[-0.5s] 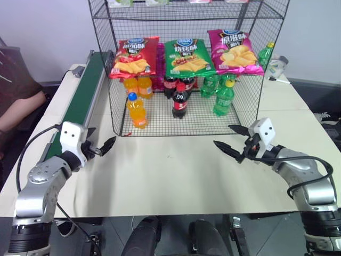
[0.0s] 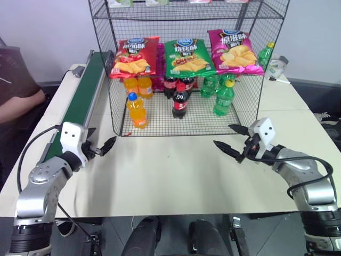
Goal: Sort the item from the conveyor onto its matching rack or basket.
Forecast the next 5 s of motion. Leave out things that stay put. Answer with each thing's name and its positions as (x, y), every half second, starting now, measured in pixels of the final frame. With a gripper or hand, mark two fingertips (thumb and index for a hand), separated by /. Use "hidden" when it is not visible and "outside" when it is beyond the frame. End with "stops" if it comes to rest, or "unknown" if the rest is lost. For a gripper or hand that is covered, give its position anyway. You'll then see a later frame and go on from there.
orange soda bottle with blue cap: (137, 111) (137, 111) (137, 111) (116, 96) (82, 71) (75, 62) (79, 66) (73, 76) (68, 85) (62, 98) (55, 109)
left gripper: (96, 127)/(116, 136) (96, 128)/(116, 136) (95, 129)/(115, 136) (95, 130)/(115, 136) (95, 132)/(115, 137) (76, 130)/(102, 132) (47, 126)/(83, 124) (33, 122)/(74, 120) (27, 121)/(69, 118) (27, 122)/(68, 119) (21, 121)/(62, 116)
right gripper: (213, 140)/(228, 125) (210, 139)/(225, 124) (206, 138)/(222, 122) (201, 133)/(218, 119) (194, 130)/(212, 116) (177, 132)/(196, 118) (166, 137)/(184, 122) (165, 137)/(183, 122) (163, 137)/(178, 121) (160, 137)/(176, 120) (159, 139)/(174, 122)
human hand: outside outside (126, 113)/(135, 102) (113, 89)/(122, 82) (70, 57)/(80, 54) (58, 49)/(70, 45) (62, 49)/(76, 41) outside outside outside outside

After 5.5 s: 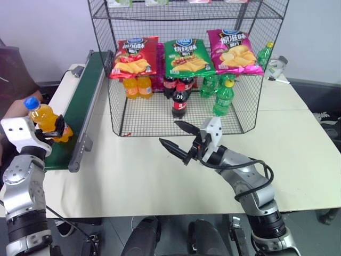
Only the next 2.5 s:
orange soda bottle with blue cap: (50, 121) (51, 123) (94, 99) (132, 113) (137, 112) (139, 111)
left gripper: (22, 120)/(61, 115) (30, 121)/(57, 114) (75, 96)/(103, 94) (118, 107)/(141, 107) (123, 104)/(146, 103) (124, 103)/(148, 102)
right gripper: (159, 139)/(174, 122) (159, 139)/(174, 122) (175, 130)/(191, 113) (192, 123)/(210, 107) (194, 124)/(212, 109) (195, 124)/(214, 109)

